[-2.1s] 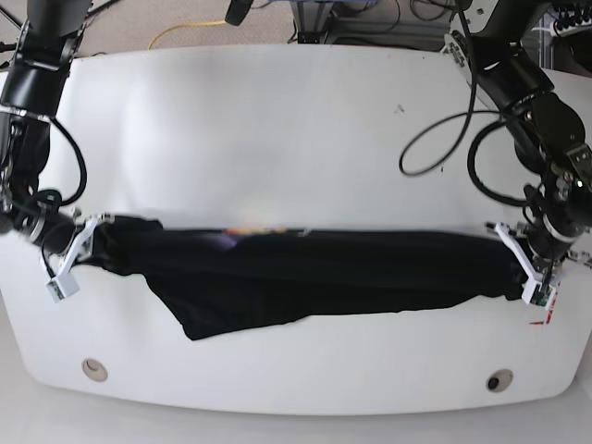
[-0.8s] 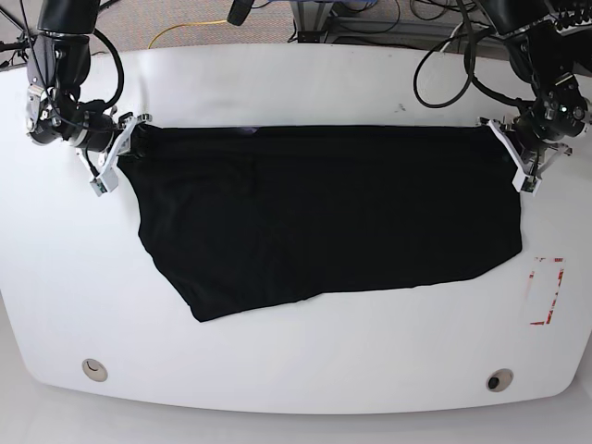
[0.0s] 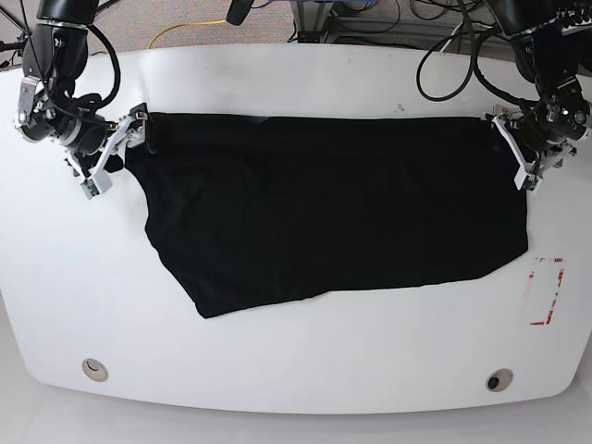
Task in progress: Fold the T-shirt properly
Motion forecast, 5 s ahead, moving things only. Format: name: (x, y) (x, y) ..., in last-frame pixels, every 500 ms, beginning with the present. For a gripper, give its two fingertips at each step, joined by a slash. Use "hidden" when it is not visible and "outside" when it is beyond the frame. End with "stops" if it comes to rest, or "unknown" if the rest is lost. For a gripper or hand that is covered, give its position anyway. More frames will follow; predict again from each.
black T-shirt: (325, 206) (325, 206) (327, 194) (329, 180) (330, 172) (330, 167) (331, 161) stops
robot's left gripper: (522, 164)/(493, 154) (529, 160)/(499, 148) (513, 143)/(500, 138) (508, 122)/(502, 120) (522, 100)/(512, 94) (533, 119)/(511, 108) (533, 119)/(511, 108) (532, 119)/(510, 108) (532, 119)/(511, 108) (532, 119)/(510, 108) (525, 119)/(503, 108)
robot's right gripper: (164, 154)/(126, 169) (165, 135)/(126, 145) (164, 136)/(140, 141) (153, 116)/(149, 117) (156, 83)/(136, 91) (165, 102)/(125, 121) (213, 119)/(179, 144) (231, 119)/(200, 145) (228, 122)/(210, 137) (219, 129)/(216, 131) (217, 121)/(200, 134)

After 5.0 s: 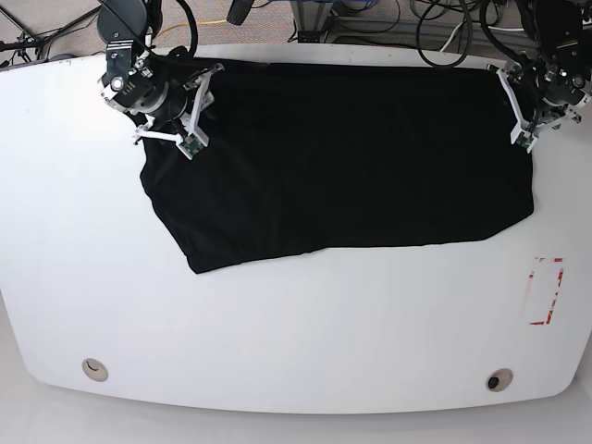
robot's left gripper: (525, 119)/(503, 108) (526, 119)/(504, 107) (526, 119)/(504, 107) (526, 119)/(504, 107) (526, 119)/(504, 107) (526, 121)/(505, 109) (530, 134)/(508, 122) (543, 161)/(521, 151) (562, 169)/(539, 162) (562, 173)/(538, 166) (585, 208)/(551, 206)
robot's right gripper: (217, 121)/(200, 134) (207, 130)/(206, 131) (207, 140)/(206, 140) (205, 158)/(204, 158) (203, 178)/(202, 178) (203, 189)/(191, 197) (198, 198)/(159, 219) (181, 253)/(147, 261) (189, 264)/(159, 265) (223, 268)/(198, 269) (214, 265)/(211, 265)

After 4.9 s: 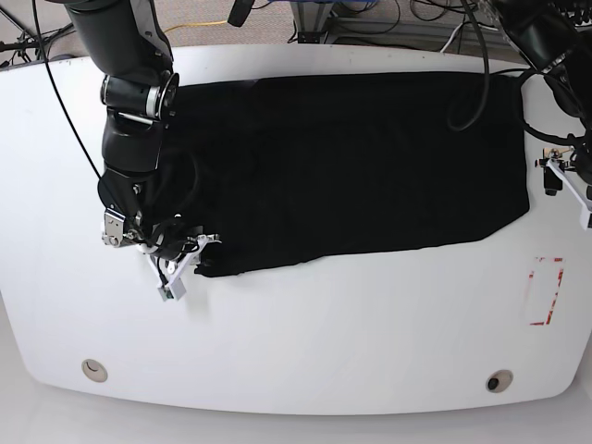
black T-shirt: (328, 169) (328, 169) (327, 170) (326, 172) (324, 180) (320, 174) (314, 158) (309, 141) (302, 130) stops
robot's left gripper: (585, 205)/(550, 200) (558, 216)/(527, 219) (536, 212)/(508, 219) (502, 224)/(501, 224) (507, 241)/(506, 241) (507, 224)/(506, 224) (510, 200)/(509, 199) (512, 166)/(511, 165) (510, 154)/(493, 145) (522, 165)/(495, 152) (487, 178)/(462, 164)
robot's right gripper: (216, 265)/(209, 266) (212, 265)/(210, 265) (212, 264)/(210, 264) (201, 264)/(199, 264) (184, 282)/(182, 283) (169, 255)/(167, 256) (165, 220)/(162, 221) (167, 188)/(165, 189) (157, 166)/(144, 171) (161, 171)/(121, 179) (182, 184)/(145, 193)

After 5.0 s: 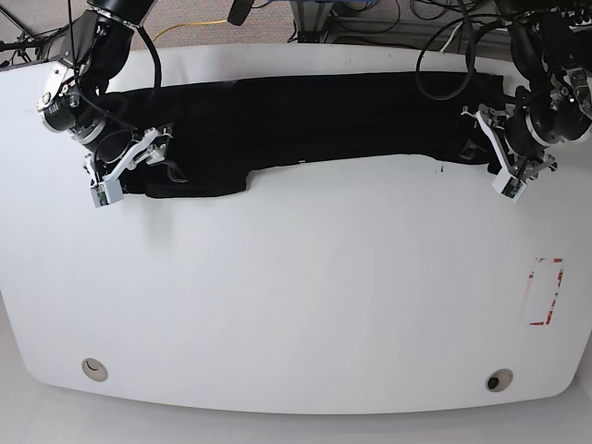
black T-shirt: (300, 128) (300, 128) (302, 136) (299, 160) (300, 161) (300, 161) (300, 161) (300, 161) (302, 162) (302, 158) (303, 155)
robot's left gripper: (487, 178)/(462, 164) (497, 133)/(480, 125) (501, 147)/(484, 139) (491, 188)/(474, 180) (523, 214)/(498, 207) (519, 219)/(496, 217) (496, 223)/(476, 225) (478, 221)/(477, 221) (500, 223)/(499, 223) (501, 186)/(500, 186) (522, 181)/(496, 174)
robot's right gripper: (182, 184)/(145, 193) (188, 175)/(176, 178) (167, 172)/(158, 172) (168, 191)/(159, 191) (168, 192)/(159, 192) (168, 193)/(159, 192) (168, 193)/(159, 193) (168, 193)/(159, 193) (173, 193)/(164, 193) stops

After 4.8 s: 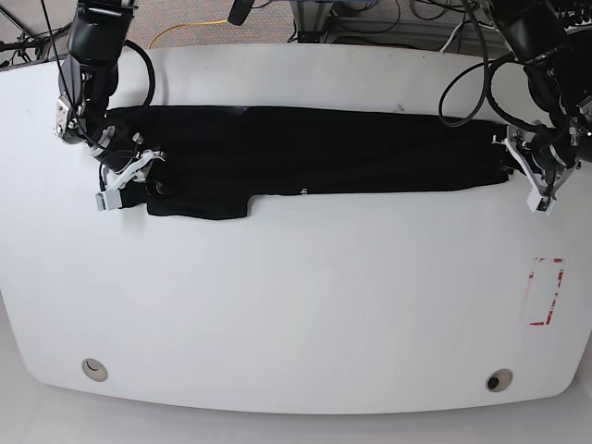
black T-shirt: (302, 155) (304, 155) (304, 153) (304, 152) (307, 151) (308, 150) (308, 150) (308, 148) stops
robot's left gripper: (517, 176)/(499, 171) (525, 202)/(499, 195) (501, 228)/(477, 220) (481, 204)/(457, 195) (489, 158)/(466, 150) (495, 159)/(471, 151) stops
robot's right gripper: (173, 193)/(164, 193) (174, 192)/(165, 192) (177, 182)/(166, 183) (178, 182)/(167, 183) (170, 202)/(136, 208) (173, 218)/(138, 220) (200, 211)/(167, 214) (195, 208)/(192, 208) (179, 202)/(175, 203) (177, 161)/(169, 163) (160, 159)/(128, 165)

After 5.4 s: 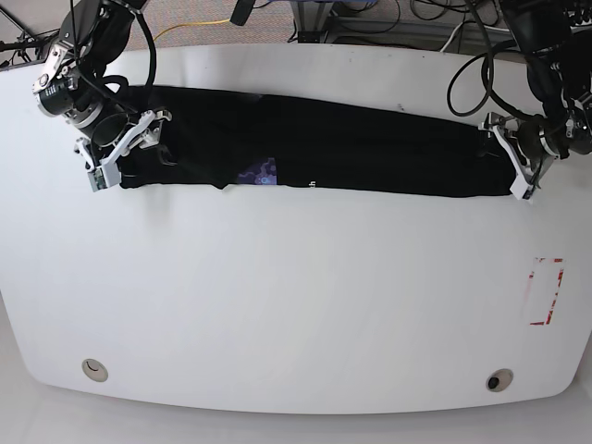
black T-shirt: (306, 144) (305, 149) (303, 154) (303, 154) (302, 154) (301, 156) (289, 161) (257, 155) (252, 155) stops
robot's left gripper: (496, 165)/(473, 157) (494, 166)/(471, 158) (496, 184)/(473, 177) (524, 183)/(500, 183) (504, 178)/(482, 180) (478, 175)/(475, 175) (447, 194)/(444, 192) (361, 176)/(358, 173) (343, 181)/(340, 178) (333, 193)/(319, 179) (297, 204)/(280, 179)
robot's right gripper: (173, 165)/(138, 174) (195, 146)/(186, 149) (179, 153)/(172, 154) stops

